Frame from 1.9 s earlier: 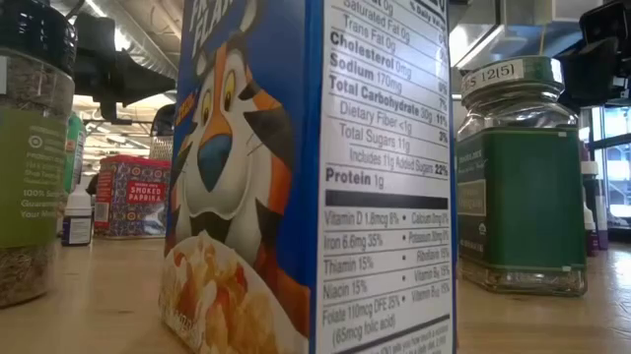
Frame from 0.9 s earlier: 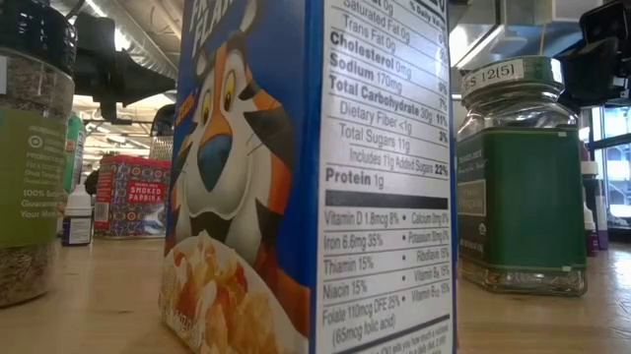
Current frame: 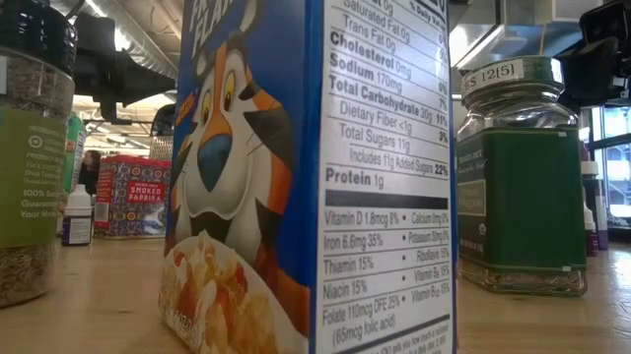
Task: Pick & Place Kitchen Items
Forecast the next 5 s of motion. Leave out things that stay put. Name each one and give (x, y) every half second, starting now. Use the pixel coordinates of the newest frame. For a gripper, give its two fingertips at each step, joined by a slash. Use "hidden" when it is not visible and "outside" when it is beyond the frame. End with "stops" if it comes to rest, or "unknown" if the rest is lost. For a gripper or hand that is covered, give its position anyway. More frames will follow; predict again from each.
robot's left gripper: (175, 85)/(175, 85) (175, 85)/(175, 85) (175, 85)/(175, 85) (175, 85)/(175, 85) (175, 85)/(175, 85) (175, 85)/(175, 85) (175, 84)/(175, 83) (175, 62)/(174, 59) (173, 49)/(171, 39) (168, 32)/(165, 21) (168, 32)/(166, 22)
robot's right gripper: (529, 58)/(529, 58) (529, 58)/(529, 58) (529, 58)/(529, 58) (529, 58)/(529, 58) (529, 58)/(529, 58) (529, 58)/(529, 58) (530, 57)/(530, 57) (528, 48)/(515, 58) (518, 42)/(502, 63) (574, 111)/(576, 126) (599, 129)/(599, 141)

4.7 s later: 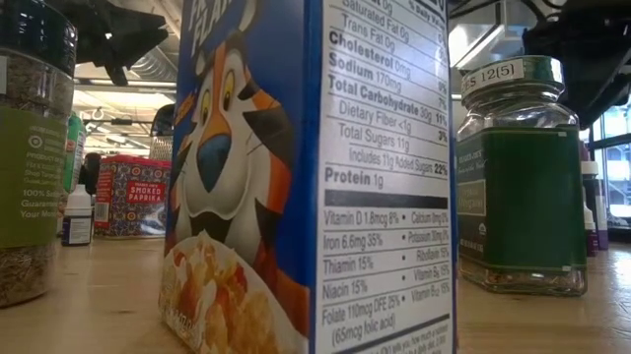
small purple and white bottle: (594, 206) (594, 206) (594, 206) (594, 206) (594, 206) (596, 205) (612, 171) (625, 138) hidden hidden hidden
robot's right gripper: (584, 108)/(585, 125) (598, 139)/(595, 148) (589, 157)/(585, 163) (586, 165)/(581, 170) (593, 176)/(588, 178) (587, 176)/(583, 178) (622, 138)/(617, 142) (590, 55)/(585, 64) (448, 48)/(446, 54) (374, 112)/(377, 112) (365, 150)/(369, 150)

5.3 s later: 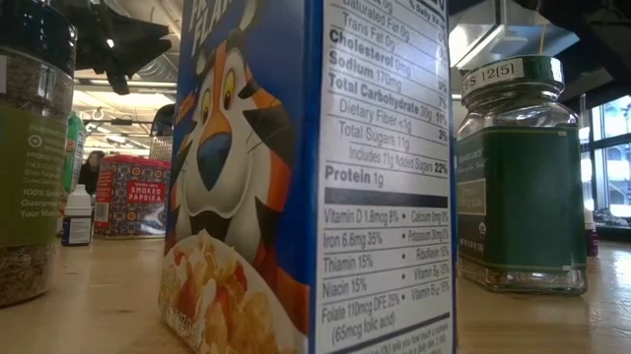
robot's right gripper: (363, 163)/(367, 164) (360, 174)/(364, 174) (357, 173)/(362, 175) (358, 173)/(362, 175) (359, 174)/(366, 175) (373, 152)/(378, 155) (392, 118)/(391, 124) (399, 98)/(391, 107) (408, 86)/(394, 98) (398, 95)/(384, 95) (416, 51)/(371, 64)

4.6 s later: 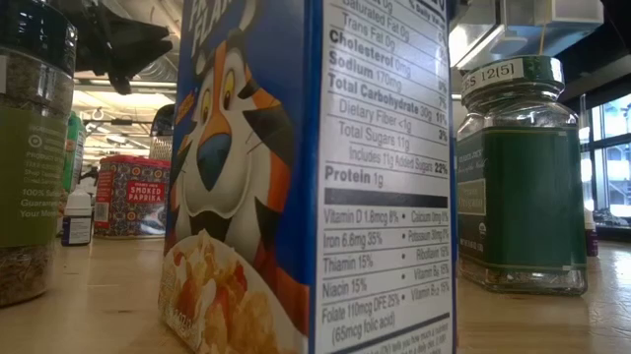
robot's right gripper: (403, 93)/(385, 95) (417, 35)/(363, 53) (398, 23)/(331, 41) (391, 86)/(324, 92) (380, 124)/(316, 124) (372, 123)/(324, 124) (361, 124)/(339, 125) (382, 75)/(363, 78) (422, 5)/(412, 9) outside (465, 50)/(470, 50)

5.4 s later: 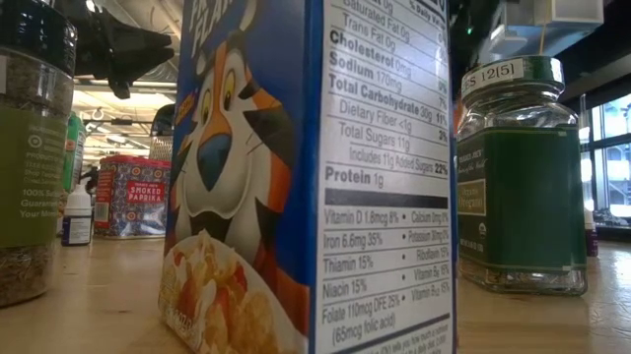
robot's left gripper: (174, 52)/(171, 42) (174, 52)/(172, 42) (174, 54)/(172, 44) (174, 54)/(172, 44) (174, 54)/(172, 44) (174, 54)/(172, 44) (174, 54)/(172, 44) (170, 38)/(164, 29) (172, 44)/(169, 38) (172, 42)/(167, 33) (169, 21)/(166, 10)
robot's right gripper: (436, 112)/(438, 114) (434, 154)/(433, 155) (429, 169)/(428, 170) (426, 168)/(424, 169) (426, 168)/(423, 169) (428, 168)/(424, 168) (427, 146)/(423, 147) (427, 88)/(420, 95) (451, 15)/(426, 41) outside/(435, 23) (488, 53)/(453, 76)

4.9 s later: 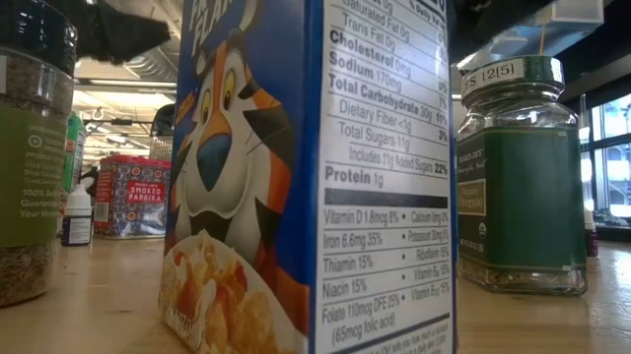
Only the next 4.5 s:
robot's left gripper: (170, 33)/(168, 24) (198, 47)/(191, 34) (169, 84)/(176, 64) (143, 117)/(159, 106) (141, 134)/(155, 128) (143, 137)/(159, 132) (153, 136)/(169, 129) (145, 148)/(163, 144) (140, 155)/(157, 153) (140, 159)/(157, 158)
robot's right gripper: (481, 37)/(446, 62) (488, 61)/(454, 82) (503, 59)/(463, 76) (478, 58)/(440, 68) (472, 64)/(436, 74) stops

